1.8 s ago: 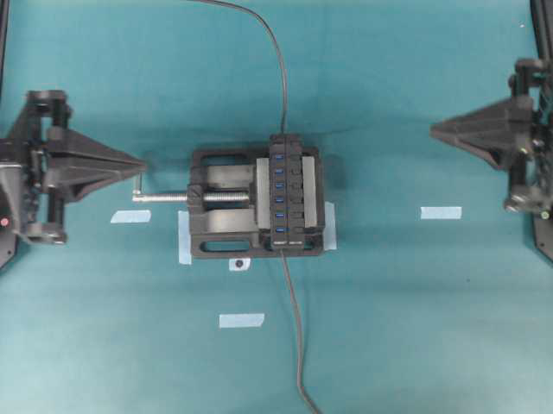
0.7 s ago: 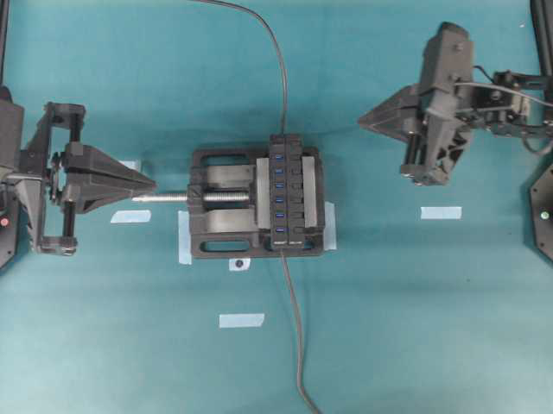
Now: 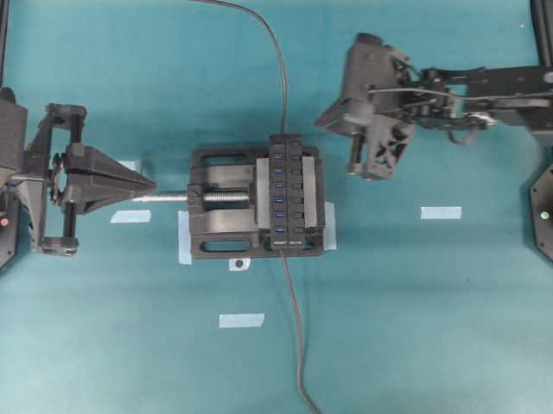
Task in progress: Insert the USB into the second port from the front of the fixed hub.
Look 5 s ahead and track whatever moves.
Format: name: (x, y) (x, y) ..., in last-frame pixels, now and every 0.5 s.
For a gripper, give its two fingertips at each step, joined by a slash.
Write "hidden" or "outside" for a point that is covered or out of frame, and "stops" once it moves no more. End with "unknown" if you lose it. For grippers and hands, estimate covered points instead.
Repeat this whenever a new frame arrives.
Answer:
robot's right gripper: (314, 121)/(314, 121) (299, 124)/(299, 124) (296, 128)/(297, 123) (288, 152)/(301, 101) (268, 154)/(281, 103) (265, 157)/(277, 107) (269, 143)/(274, 121) (271, 137)/(272, 130) (274, 130)/(275, 124) (274, 170)/(275, 164) (274, 178)/(275, 171)

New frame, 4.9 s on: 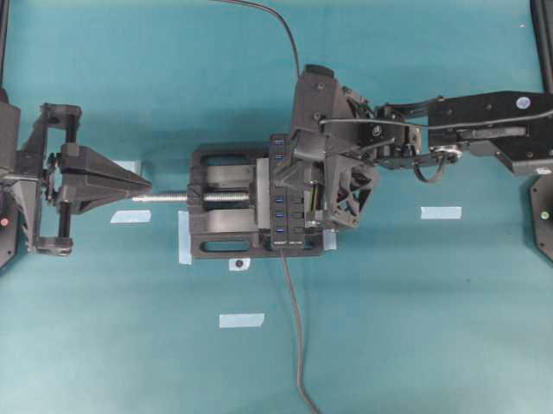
robot's left gripper: (149, 178)/(148, 180) (149, 178)/(148, 180) (149, 178)/(148, 181) (148, 179)/(148, 181) (147, 179)/(146, 182) (143, 179)/(143, 181) (142, 179)/(142, 181) (142, 179)/(142, 182) (142, 180)/(142, 182) (141, 179)/(141, 182) (136, 177)/(135, 180)
robot's right gripper: (275, 176)/(276, 170) (274, 191)/(275, 185) (274, 204)/(275, 198) (274, 208)/(274, 202) (269, 209)/(270, 203) (270, 209)/(270, 203) (270, 210)/(271, 205) (274, 214)/(275, 208) (273, 216)/(273, 210) (275, 233)/(279, 195) (275, 239)/(280, 189)

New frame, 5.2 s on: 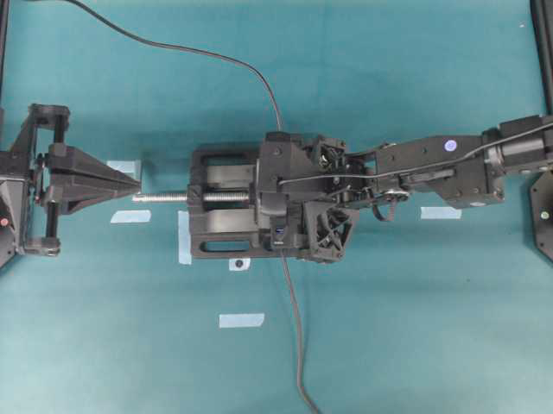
robot's right gripper: (275, 238)/(279, 189) (280, 231)/(285, 179) (312, 226)/(316, 172) (322, 222)/(325, 167) (325, 223)/(327, 168) (325, 223)/(327, 168) (325, 223)/(327, 168) (322, 228)/(324, 173) (318, 230)/(321, 176) stops

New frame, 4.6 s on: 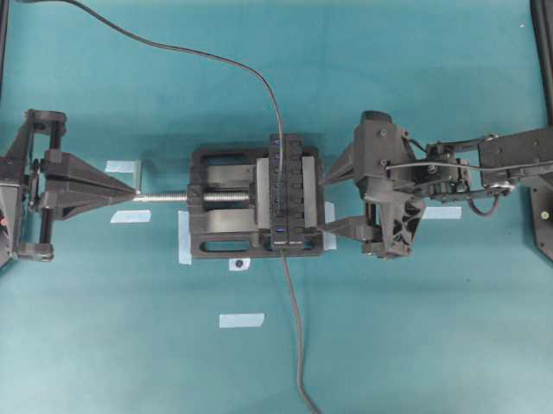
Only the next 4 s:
robot's left gripper: (130, 185)/(129, 188) (130, 186)/(129, 188) (129, 190)/(129, 192) (129, 190)/(129, 192) (129, 190)/(129, 192) (129, 191)/(129, 194) (115, 190)/(114, 192) (112, 194)/(112, 197) unknown

